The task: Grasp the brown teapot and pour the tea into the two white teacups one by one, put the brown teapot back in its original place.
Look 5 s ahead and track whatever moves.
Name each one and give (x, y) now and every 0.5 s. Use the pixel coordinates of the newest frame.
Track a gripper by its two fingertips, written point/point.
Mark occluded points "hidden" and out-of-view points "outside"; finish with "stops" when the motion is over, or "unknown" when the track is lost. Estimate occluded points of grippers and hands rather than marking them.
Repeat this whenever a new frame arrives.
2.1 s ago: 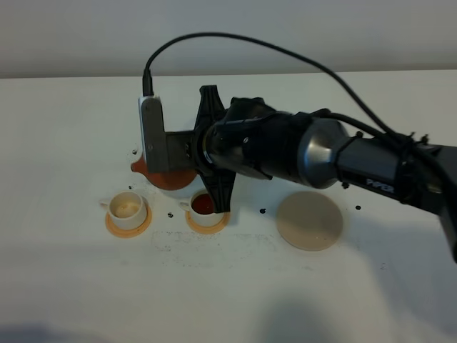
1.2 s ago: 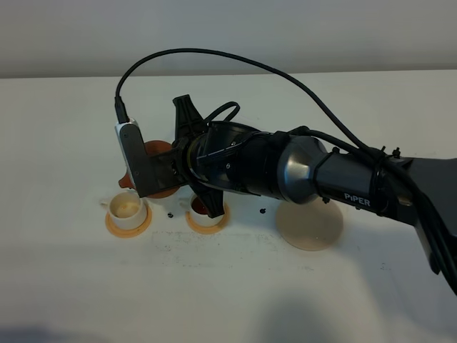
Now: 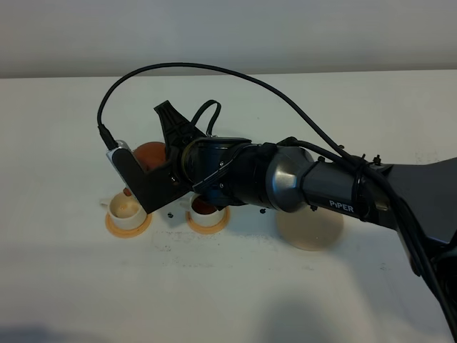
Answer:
brown teapot: (153, 169) (151, 168) (149, 167) (147, 165) (146, 163) (145, 161) (145, 159) stops
black robot gripper: (182, 169)/(177, 160) (181, 168)/(175, 159) (179, 167)/(173, 159) (176, 165)/(170, 157) (176, 164)/(169, 156) (175, 162)/(167, 154) (174, 160)/(167, 153) stops

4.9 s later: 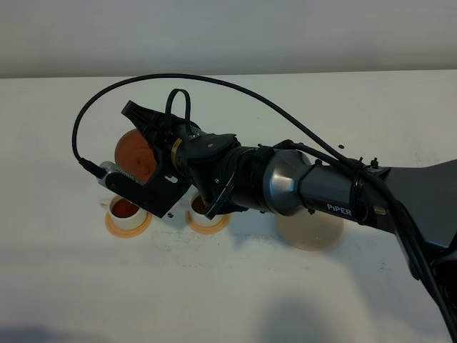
brown teapot: (143, 156) (143, 156) (142, 156) (141, 156) (137, 131) (152, 127) (158, 135) (161, 154) (161, 158) (189, 139) (248, 145)
black robot gripper: (172, 158)/(164, 152) (172, 157)/(164, 152) (171, 157)/(163, 151) (170, 157)/(163, 150) (167, 133)/(163, 124) (180, 132)/(182, 123) (184, 146)/(189, 137) (185, 167)/(190, 159) (184, 171)/(190, 163) (212, 154)/(218, 146) (270, 164)/(277, 156)

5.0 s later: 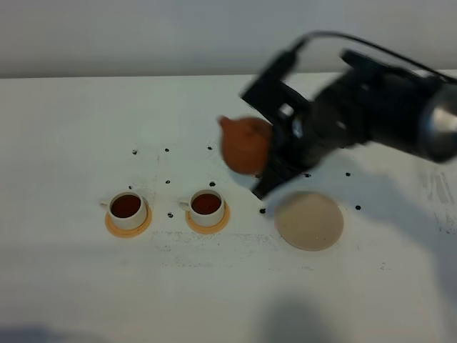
brown teapot: (248, 145) (286, 194) (303, 197) (311, 207) (315, 212) stops
black robot gripper: (270, 164)/(277, 156) (305, 217)/(313, 210) (319, 221)/(328, 214) (327, 232)/(336, 225) (330, 237)/(341, 230) (330, 238)/(343, 229) (335, 239)/(350, 226) (372, 239)/(383, 211) (425, 239)/(418, 196) outside outside

